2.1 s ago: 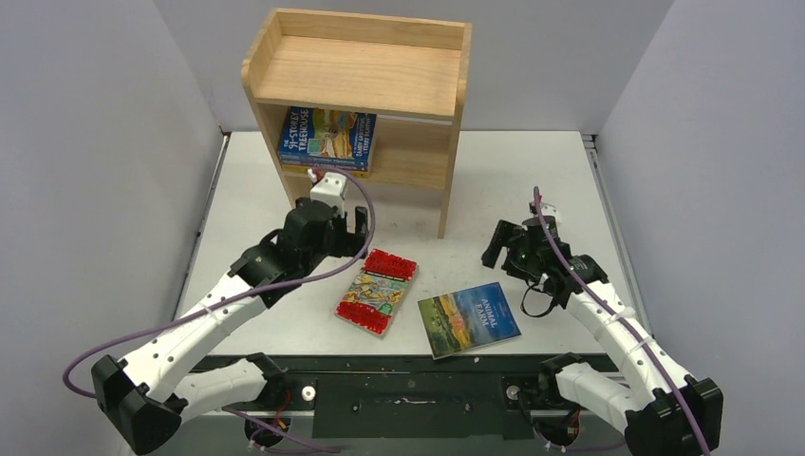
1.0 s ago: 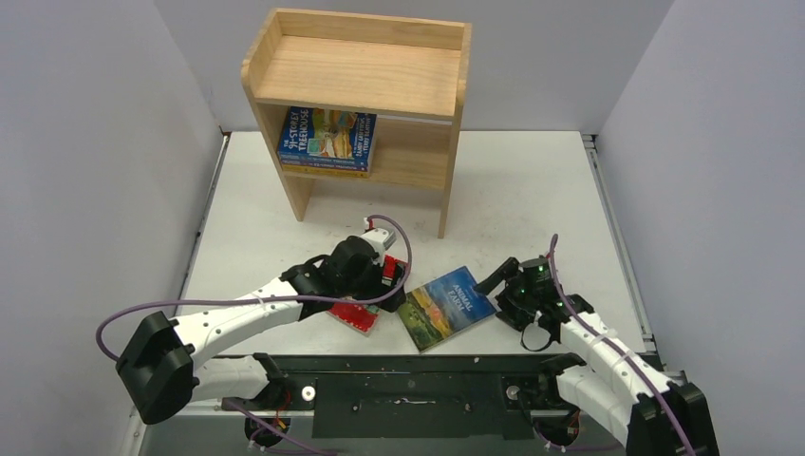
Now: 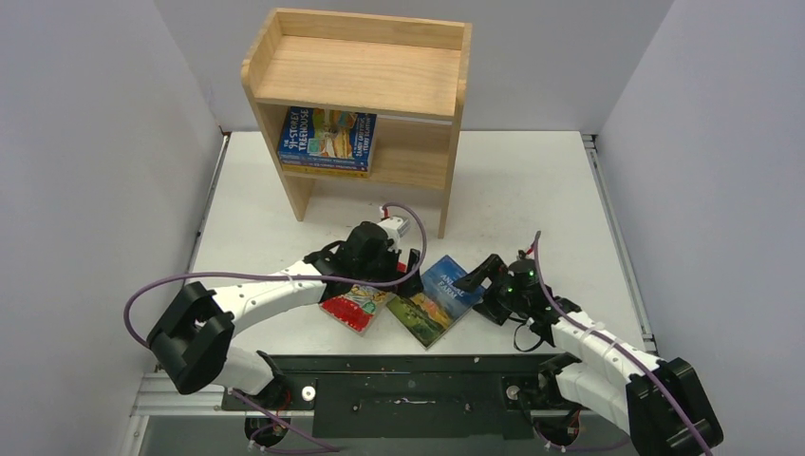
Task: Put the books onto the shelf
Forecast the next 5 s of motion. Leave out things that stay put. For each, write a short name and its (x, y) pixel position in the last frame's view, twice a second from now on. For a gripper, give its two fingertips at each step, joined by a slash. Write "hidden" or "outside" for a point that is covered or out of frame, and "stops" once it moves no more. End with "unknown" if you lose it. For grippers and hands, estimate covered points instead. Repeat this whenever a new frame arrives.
blue Animal Farm book: (436, 300) (432, 296) (431, 296) (430, 296) (428, 295) (433, 293) (444, 294) (443, 295) (441, 290) (437, 283) (423, 226)
robot's left gripper: (392, 277)/(422, 287) (402, 272)/(432, 284) (409, 278)/(437, 288) (419, 279)/(445, 288) (432, 281)/(455, 290) (435, 281)/(458, 289) (413, 282)/(437, 288) (399, 280)/(421, 283) (418, 293)/(425, 291) (421, 284)/(422, 284) (402, 248)/(404, 248)
robot's right gripper: (455, 283)/(474, 305) (459, 276)/(480, 297) (450, 287)/(464, 302) (453, 289)/(459, 298) (453, 292)/(457, 299) (452, 296)/(454, 298) (478, 283)/(479, 285) (467, 285)/(468, 286) (463, 282)/(463, 283) (463, 278)/(477, 290) (508, 252)/(537, 271)

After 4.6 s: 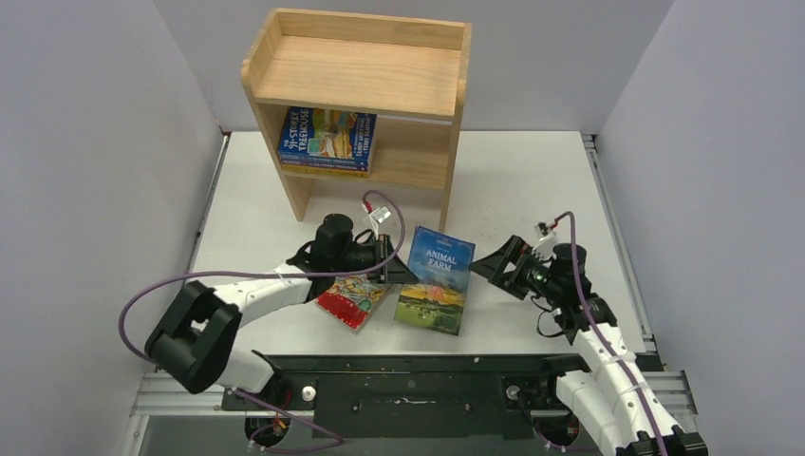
blue Animal Farm book: (435, 281) (419, 205) (340, 65) (321, 59) (304, 56) (315, 66) (318, 76) stops
robot's left gripper: (416, 279)/(418, 279) (390, 210)/(391, 211) (331, 80)/(333, 78) (293, 71)/(293, 68) (304, 76)/(303, 73) (315, 85)/(313, 78) (318, 95)/(308, 55) (310, 118)/(305, 72) (293, 144)/(295, 106) (307, 118)/(307, 95) (313, 108)/(313, 105)
robot's right gripper: (471, 265)/(490, 278) (510, 255)/(539, 274) (509, 251)/(539, 270) (505, 250)/(533, 269) (505, 252)/(533, 271) (505, 253)/(533, 272) stops

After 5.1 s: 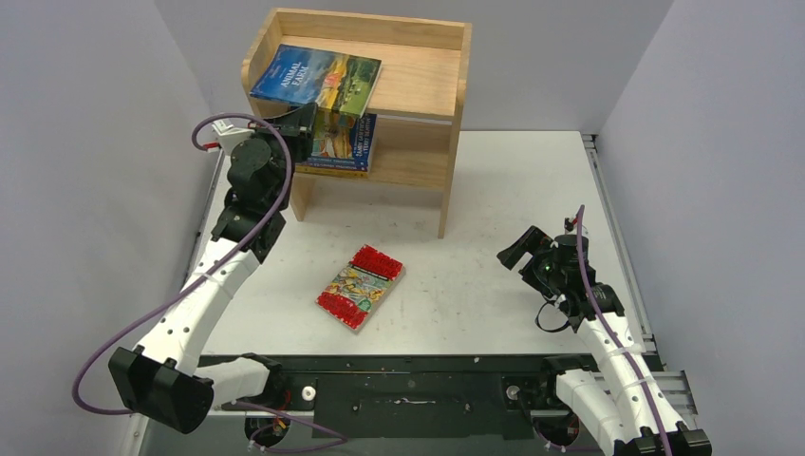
robot's left gripper: (312, 106)/(312, 104) (313, 104)/(312, 100) (297, 122)/(303, 89) (278, 104)/(323, 99) (300, 116)/(342, 122) (302, 119)/(344, 122) (309, 112)/(350, 115) (309, 109)/(350, 112) (310, 110)/(351, 113) (314, 206)/(352, 214) (313, 260)/(348, 258)

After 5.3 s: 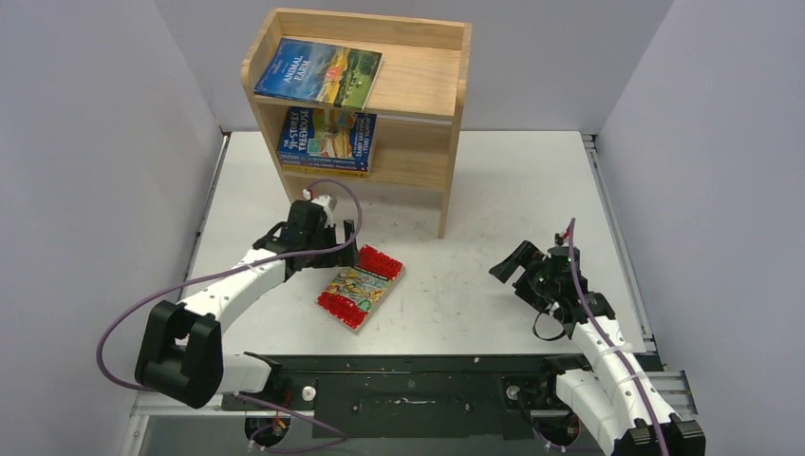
red illustrated book: (360, 287) (398, 297) (412, 301) (411, 297) (406, 292) (416, 281) (412, 281) (405, 254) (391, 157) (348, 62) (305, 35)
robot's left gripper: (326, 261)/(359, 259) (367, 293)/(398, 295) (377, 288)/(403, 284) (383, 284)/(407, 278) (385, 283)/(409, 277) (384, 293)/(403, 290) (391, 289)/(399, 285) (392, 271)/(394, 270) (365, 177)/(369, 179) (333, 62)/(336, 58) (293, 49)/(292, 43)
robot's right gripper: (492, 270)/(517, 290) (485, 274)/(507, 294) (433, 299)/(457, 310) (414, 298)/(427, 304) (423, 296)/(426, 297) (436, 282)/(438, 284) (429, 287)/(431, 288) (428, 278)/(447, 286) (502, 219)/(536, 232) (497, 228)/(532, 241) (493, 231)/(527, 244)

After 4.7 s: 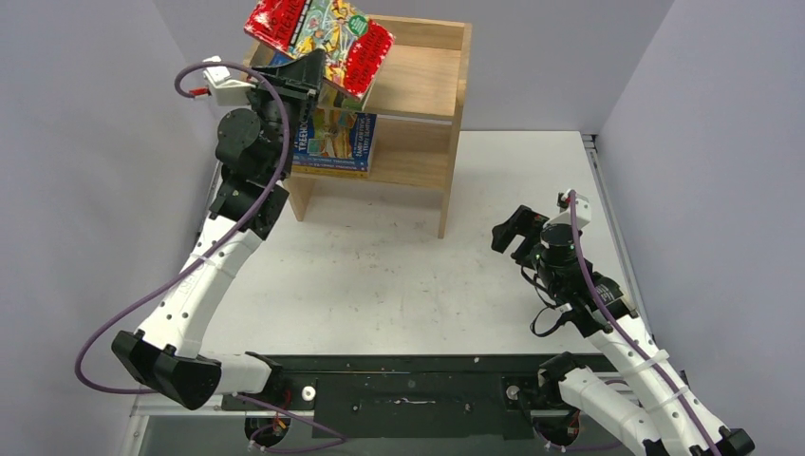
red illustrated book: (320, 38) (295, 33) (307, 54) (316, 65) (318, 72) (316, 79) (317, 77) (319, 73) (319, 75) stops
robot's left gripper: (317, 55)/(318, 49) (294, 53)/(291, 47) (308, 76)/(307, 69) (320, 86)/(319, 73) (313, 95)/(308, 51) (311, 103)/(310, 57) (312, 98)/(316, 48) (315, 98)/(320, 48) (315, 102)/(321, 52) (313, 119)/(324, 72) (294, 136)/(309, 93)
robot's right gripper: (495, 229)/(530, 242) (492, 231)/(526, 244) (491, 235)/(524, 248) (490, 238)/(523, 251) (489, 239)/(522, 252) (488, 240)/(521, 253) (487, 241)/(520, 254) stops

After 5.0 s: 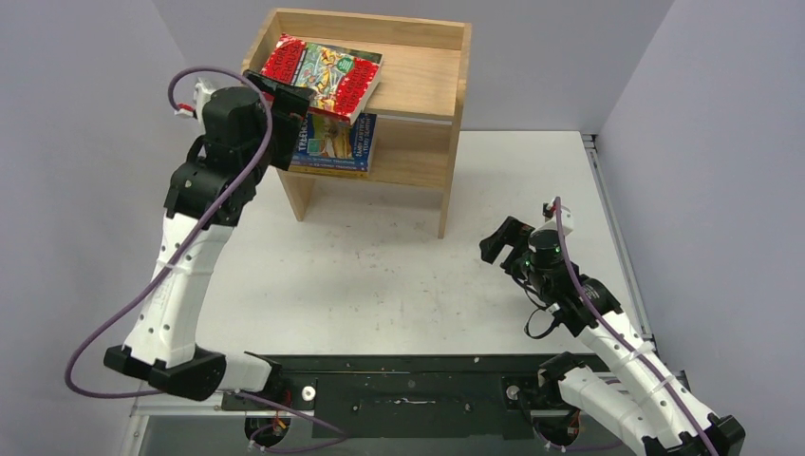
robot's left gripper: (296, 135)/(311, 92) (285, 136)/(322, 126) (285, 120)/(330, 123) (291, 111)/(335, 116) (298, 105)/(341, 111) (299, 104)/(343, 109) (311, 75)/(362, 90) (341, 77)/(387, 96) (332, 75)/(378, 92) (320, 69)/(368, 82) (315, 66)/(364, 77)

